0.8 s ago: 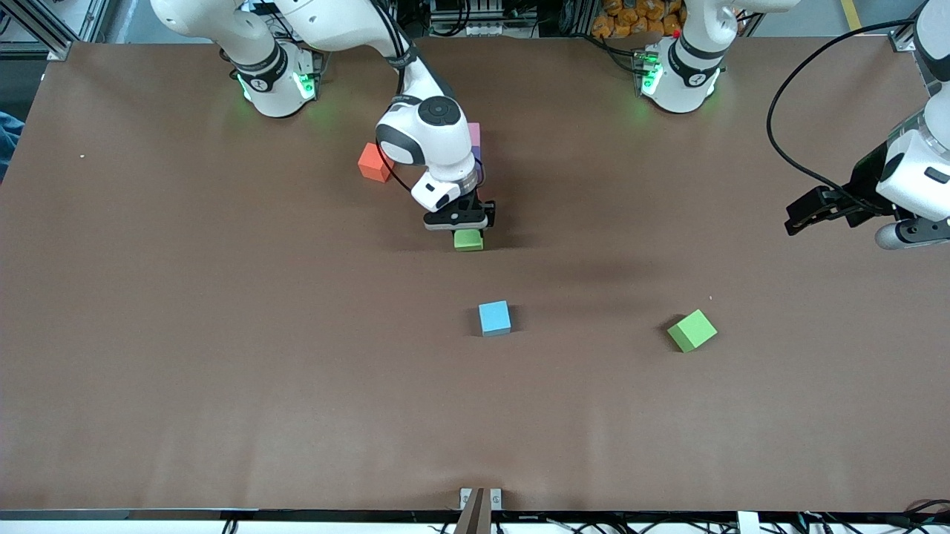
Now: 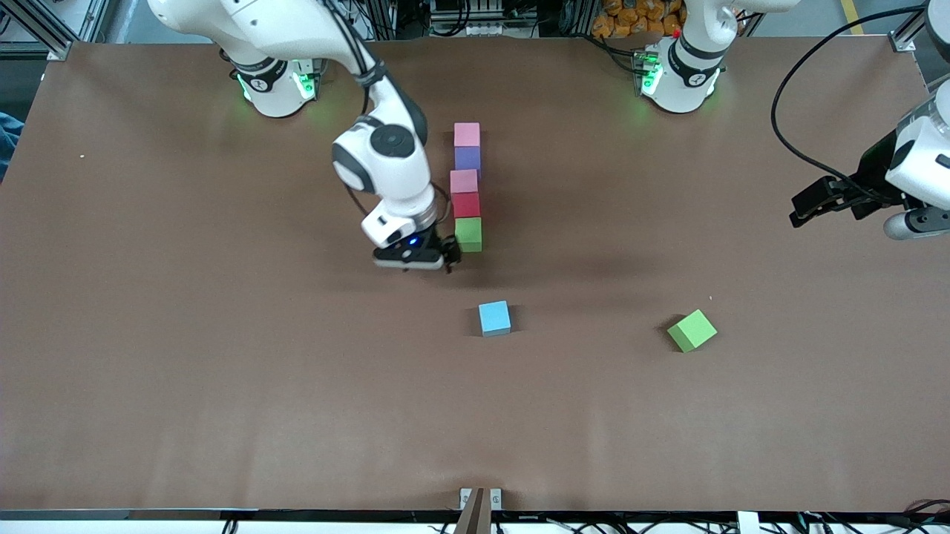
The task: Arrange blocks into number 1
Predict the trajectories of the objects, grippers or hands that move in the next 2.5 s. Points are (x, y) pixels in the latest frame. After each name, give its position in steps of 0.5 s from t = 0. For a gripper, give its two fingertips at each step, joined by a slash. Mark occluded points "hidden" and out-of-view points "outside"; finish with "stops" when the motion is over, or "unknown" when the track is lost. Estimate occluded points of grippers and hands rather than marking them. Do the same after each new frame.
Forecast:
robot's left gripper: (795, 223)/(852, 215) (797, 218)/(855, 210) (796, 216)/(853, 209) (786, 210)/(844, 204) (776, 194)/(836, 192) (781, 189)/(842, 188)
robot's right gripper: (405, 270)/(445, 272) (330, 300)/(372, 298) (222, 291)/(269, 284) (122, 234)/(175, 220) (32, 193)/(97, 181) (29, 196)/(96, 185)

